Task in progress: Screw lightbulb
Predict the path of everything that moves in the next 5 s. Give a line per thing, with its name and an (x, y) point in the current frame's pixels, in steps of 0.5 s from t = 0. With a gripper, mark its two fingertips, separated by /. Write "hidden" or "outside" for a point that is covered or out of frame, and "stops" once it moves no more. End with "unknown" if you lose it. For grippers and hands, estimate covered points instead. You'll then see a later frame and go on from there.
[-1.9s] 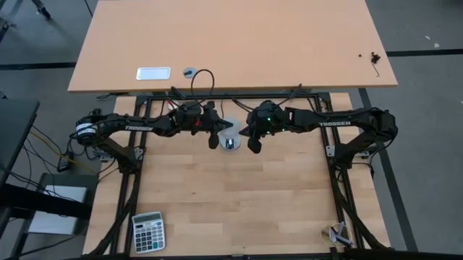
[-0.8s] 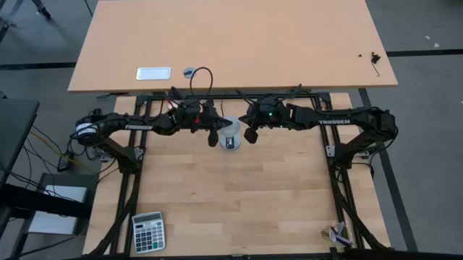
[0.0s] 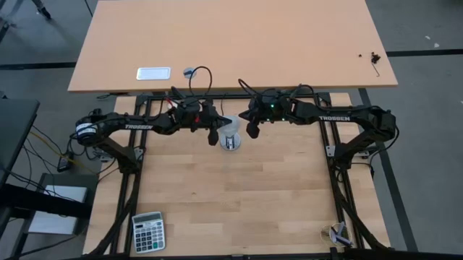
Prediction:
robot's right gripper: (239, 116)/(239, 116) (238, 116)/(239, 116) (238, 116)/(238, 115) (238, 115)/(238, 115) (238, 113)/(238, 113) (234, 121)/(234, 121) (234, 125)/(234, 125) (238, 122)/(238, 122) (236, 129)/(236, 129) (237, 117)/(237, 117) (233, 127)/(233, 127)

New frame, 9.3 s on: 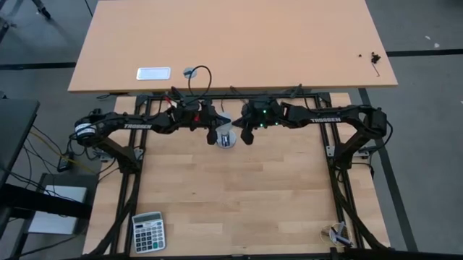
robot's right gripper: (231, 127)/(231, 127) (234, 119)/(234, 119) (233, 118)/(233, 118) (231, 130)/(231, 130) (234, 116)/(234, 116) (233, 121)/(233, 121) (235, 117)/(235, 116) (235, 118)/(235, 117) (234, 119)/(234, 119) (232, 119)/(232, 118) (230, 132)/(230, 131)

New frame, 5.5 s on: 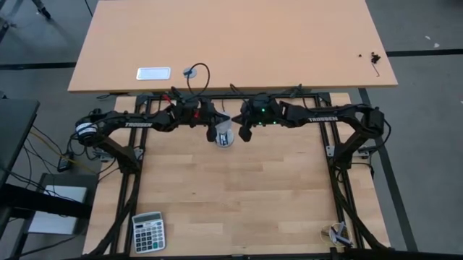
robot's left gripper: (229, 118)/(229, 118) (229, 118)/(229, 118) (230, 117)/(230, 117) (231, 115)/(231, 115) (226, 116)/(226, 116) (221, 118)/(221, 118) stops
robot's right gripper: (232, 120)/(232, 120) (228, 131)/(228, 130) (230, 123)/(230, 122) (230, 123)/(230, 122) (231, 119)/(231, 119) (231, 119)/(231, 118) (229, 118)/(229, 118) (228, 131)/(228, 131) (230, 119)/(230, 118) (227, 131)/(227, 131) (230, 119)/(230, 119)

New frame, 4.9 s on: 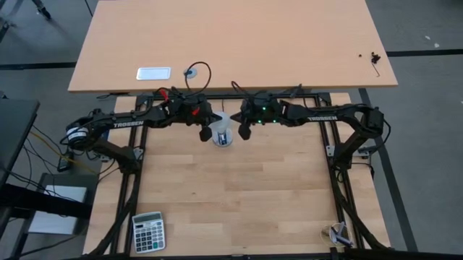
robot's right gripper: (231, 118)/(231, 117) (228, 127)/(229, 127) (231, 120)/(231, 120) (228, 132)/(228, 131) (231, 118)/(231, 118) (231, 120)/(231, 120) (227, 132)/(227, 131) (230, 120)/(230, 119) (227, 135)/(227, 135) (231, 118)/(232, 118) (227, 132)/(228, 131)

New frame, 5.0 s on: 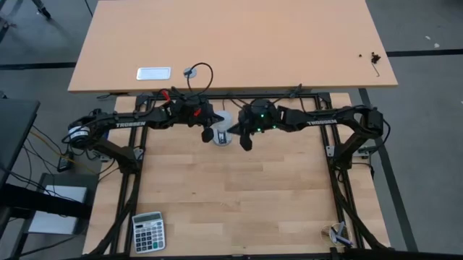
white lightbulb: (222, 122) (222, 122) (221, 120) (219, 120) (216, 119) (216, 119) (215, 119) (215, 119) (225, 121) (233, 122) (233, 122)
white round lamp socket with switch: (222, 135) (222, 135) (220, 133) (219, 132) (217, 131) (217, 131) (216, 131) (216, 131) (226, 133) (233, 134) (233, 134)
robot's left gripper: (223, 119)/(223, 119) (223, 120)/(223, 120) (223, 119)/(223, 119) (221, 116)/(221, 116) (218, 112)/(218, 112) (203, 108)/(203, 108) (203, 119)/(203, 119) (206, 123)/(206, 123) (216, 129)/(216, 129) (223, 137)/(223, 137) (221, 130)/(221, 130)
robot's right gripper: (227, 132)/(228, 131) (232, 120)/(232, 119) (229, 132)/(229, 132) (227, 121)/(227, 121) (228, 117)/(228, 116) (231, 115)/(231, 114) (243, 111)/(243, 111) (249, 120)/(249, 120) (250, 123)/(250, 123) (250, 124)/(250, 124) (251, 128)/(251, 128)

